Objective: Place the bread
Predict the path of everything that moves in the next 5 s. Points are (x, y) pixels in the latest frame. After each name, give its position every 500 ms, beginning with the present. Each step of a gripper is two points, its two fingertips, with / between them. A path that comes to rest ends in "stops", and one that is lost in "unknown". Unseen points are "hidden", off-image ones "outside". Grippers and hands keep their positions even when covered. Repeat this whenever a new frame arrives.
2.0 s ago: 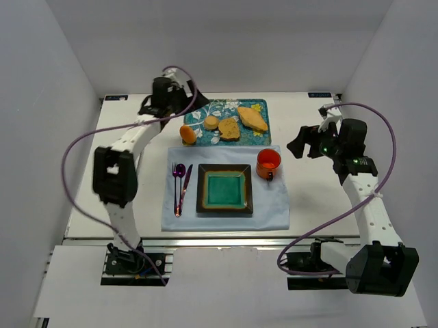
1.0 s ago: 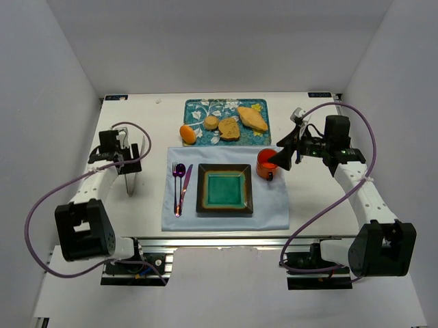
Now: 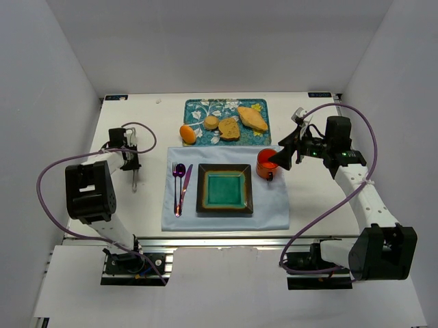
metal tongs: (135, 159) (150, 132) (165, 141) (170, 138) (172, 137) (174, 139) (174, 138) (177, 151) (183, 172) (184, 176) (180, 153)
orange oval bun: (188, 134) (188, 134) (188, 134) (188, 134) (188, 134) (189, 133) (192, 133) (201, 142) (207, 167) (209, 178) (208, 177)
robot's left gripper: (135, 168)/(137, 167) (150, 140)/(156, 138) (162, 148)/(170, 143) (166, 145)/(175, 140) (166, 144)/(175, 138) (167, 147)/(177, 142) (172, 144)/(177, 141) (174, 152)/(178, 150) (179, 185)/(186, 183) (176, 183)/(185, 180) (173, 157)/(182, 155)

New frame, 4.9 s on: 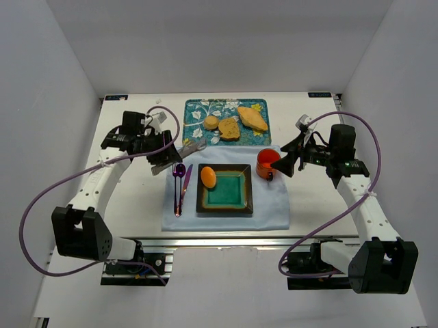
metal tongs: (179, 156) (185, 138) (188, 128) (187, 125) (189, 125) (191, 128) (191, 128) (192, 135) (199, 166) (204, 179) (206, 161)
small round bun: (211, 123) (211, 123) (212, 122) (212, 122) (212, 122) (212, 121) (213, 119) (220, 120) (230, 156) (234, 174) (234, 176)
robot's left gripper: (173, 162)/(182, 160) (178, 132)/(188, 130) (181, 134)/(191, 131) (180, 132)/(189, 127) (185, 131)/(192, 126) (189, 136)/(194, 133) (191, 135)/(194, 134) (189, 137)/(191, 137) (198, 177)/(200, 177) (197, 189)/(204, 190) (198, 161)/(206, 161)
robot's right gripper: (270, 163)/(280, 149) (270, 163)/(280, 149) (271, 163)/(281, 148) (271, 163)/(281, 148) (271, 162)/(281, 148) (271, 159)/(282, 146) (275, 151)/(289, 141) (281, 141)/(288, 137) (289, 134)/(308, 131) (292, 134)/(311, 131) (291, 137)/(310, 134)

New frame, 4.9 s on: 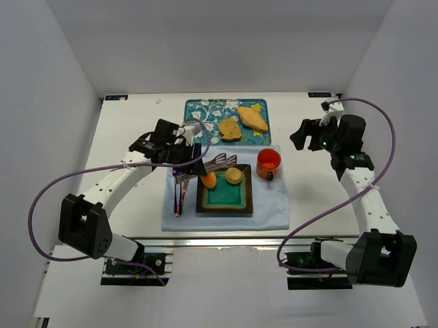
metal tongs: (207, 168) (204, 144) (204, 132) (206, 135) (203, 135) (193, 151) (191, 189) (189, 187) (162, 167) (137, 159) (137, 165)
seeded bread slice: (230, 129) (230, 129) (231, 130) (233, 131) (231, 127) (228, 137) (230, 183) (231, 191) stops
robot's left gripper: (198, 173)/(206, 174) (196, 135)/(203, 132) (201, 137)/(208, 133) (203, 143)/(208, 141) (203, 140)/(204, 139) (193, 163)/(194, 162) (189, 198)/(190, 198) (186, 194)/(192, 193) (166, 159)/(168, 159) (134, 169)/(140, 168) (124, 176)/(143, 172)
robot's right gripper: (291, 136)/(310, 133) (290, 139)/(309, 136) (290, 140)/(309, 137) (290, 141)/(309, 137) (290, 140)/(309, 137) (290, 140)/(309, 137) (289, 141)/(308, 137) (288, 142)/(307, 138) (287, 142)/(306, 138) (282, 148)/(298, 140) (282, 150)/(298, 140)

